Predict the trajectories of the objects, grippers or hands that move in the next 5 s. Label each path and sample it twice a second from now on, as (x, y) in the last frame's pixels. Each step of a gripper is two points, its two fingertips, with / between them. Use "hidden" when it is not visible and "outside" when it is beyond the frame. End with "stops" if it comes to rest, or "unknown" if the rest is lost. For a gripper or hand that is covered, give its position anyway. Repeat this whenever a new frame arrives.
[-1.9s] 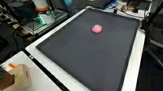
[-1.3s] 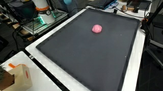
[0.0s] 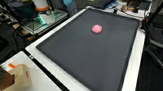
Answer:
blue water balloon: (67, 1) (67, 2) (67, 2) (68, 2) (76, 3) (84, 9) (88, 15) (91, 20) (93, 23) (94, 25) (96, 25)
gripper: outside outside outside outside outside (79, 4)/outside (84, 14)/(85, 8) (86, 21)/(87, 15) (87, 26)/(89, 20) (89, 26)/(90, 20) (91, 26)/(92, 20)

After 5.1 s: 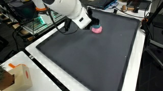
blue water balloon: (96, 25) (99, 22) (101, 20) (99, 18) (98, 15) (98, 15) (96, 18) (94, 21) (94, 25) (95, 28) (96, 29)
gripper: (91, 26)/(92, 20) (93, 23)/(95, 17) (96, 18)/(99, 13) (96, 12)/(99, 8) (96, 8)/(100, 6) (96, 6)/(99, 6) (95, 9)/(98, 10) (93, 12)/(96, 14) (95, 16)/(98, 19) (96, 19)/(99, 22) (97, 21)/(99, 23)

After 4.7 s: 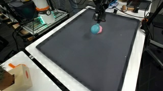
blue water balloon: (95, 29) (97, 30) (96, 30) (98, 24) (99, 17) (100, 11) (99, 9) (99, 9) (99, 10) (99, 13) (99, 16)
gripper: (97, 20)/(99, 23) (98, 21)/(100, 23) (98, 21)/(100, 23) (99, 16)/(101, 16) (99, 9)/(102, 8) (99, 3)/outside outside outside (97, 4)/outside (95, 12)/(97, 6) (94, 18)/(95, 12)

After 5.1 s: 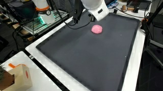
gripper: (94, 18)/(95, 12) (94, 23)/(95, 17) (95, 27)/(96, 21) (94, 29)/(96, 23) (94, 30)/(95, 24) (94, 31)/(95, 25) (94, 31)/(95, 25) (94, 30)/(95, 25) (94, 29)/(95, 23) (97, 25)/(97, 19) (100, 18)/(100, 12)

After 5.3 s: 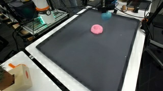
blue water balloon: (106, 15) (105, 14) (103, 13) (101, 12) (99, 11) (99, 11) (100, 12) (101, 15) (99, 19) (98, 21) hidden
gripper: (104, 13)/(104, 7) (104, 8)/(104, 3) (101, 6)/(102, 3) (99, 5)/(100, 2) (97, 4)/(99, 1) (97, 4)/(99, 1) (98, 5)/(100, 2) (99, 11)/(101, 6) (95, 18)/(97, 12) (94, 22)/(94, 16) (93, 27)/(93, 20)

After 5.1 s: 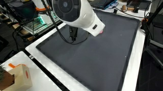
blue water balloon: hidden hidden hidden hidden hidden hidden hidden hidden (102, 28) (102, 30) (100, 32)
gripper: (93, 28)/(93, 21) (93, 31)/(92, 24) (93, 32)/(93, 26) (93, 33)/(93, 26) (94, 32)/(94, 26) (96, 31)/(96, 25) (100, 26)/(102, 20) (102, 23)/(103, 18) (102, 22)/(103, 19) (102, 22)/(104, 22) (98, 23)/(101, 24)

